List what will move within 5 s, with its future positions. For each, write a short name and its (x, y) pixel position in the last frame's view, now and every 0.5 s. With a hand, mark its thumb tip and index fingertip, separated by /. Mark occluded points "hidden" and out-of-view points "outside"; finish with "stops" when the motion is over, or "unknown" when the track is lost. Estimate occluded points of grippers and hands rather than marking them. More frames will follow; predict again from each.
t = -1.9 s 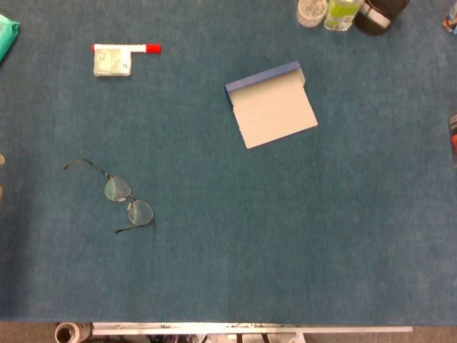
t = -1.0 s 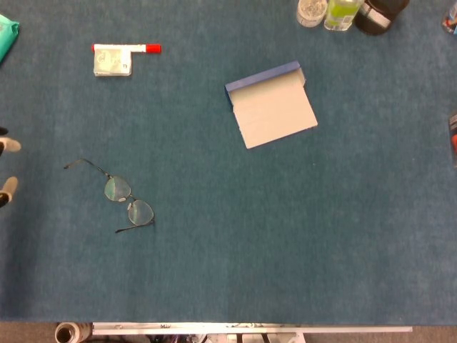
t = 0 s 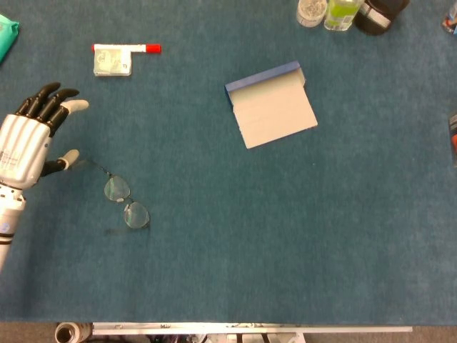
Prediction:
five-fingered robot hand: (76, 152)/(87, 104) (84, 156)/(95, 110) (94, 174)/(110, 129) (104, 190)/(124, 149) (99, 184)/(119, 143) (104, 184)/(124, 142) (114, 191)/(134, 150) (120, 198)/(141, 159) (123, 202)/(147, 164) stops

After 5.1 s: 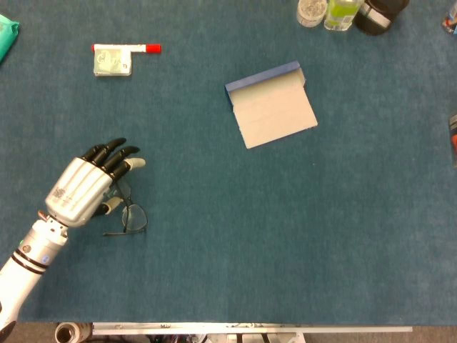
five-fingered robot hand: (121, 199)/(144, 162) (124, 202)/(149, 165) (126, 202)/(153, 163) (125, 202)/(153, 160) (126, 204)/(153, 162) (122, 198)/(148, 154) (128, 204)/(156, 162) (132, 209)/(160, 167) (130, 208)/(157, 166) (116, 209)/(143, 165) (102, 221)/(131, 176)

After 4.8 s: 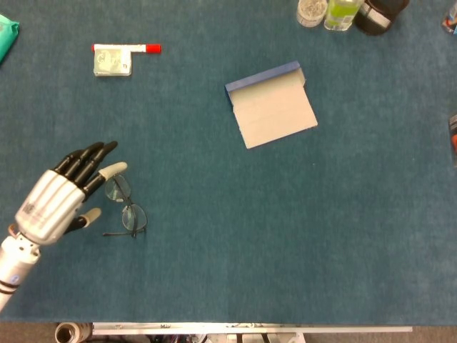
five-fingered robot hand: (99, 211)/(126, 166) (107, 236)/(138, 191) (116, 255)/(151, 209) (126, 236)/(151, 184) (128, 229)/(149, 175) (129, 222)/(151, 167) (127, 236)/(156, 184) (134, 234)/(160, 182) (130, 215)/(147, 157) (131, 204)/(146, 149) (127, 196)/(142, 140)

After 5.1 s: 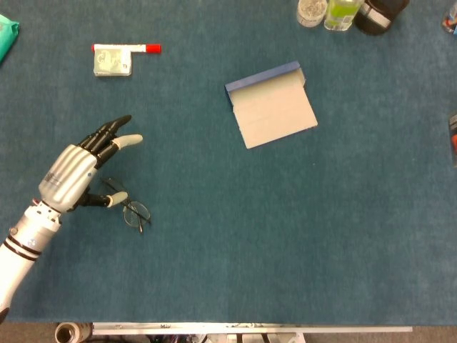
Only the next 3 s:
five-fingered robot hand: (126, 194)/(141, 138) (124, 190)/(139, 135) (122, 187)/(136, 133) (122, 186)/(135, 132) (121, 188)/(135, 134) (99, 196)/(110, 137) outside

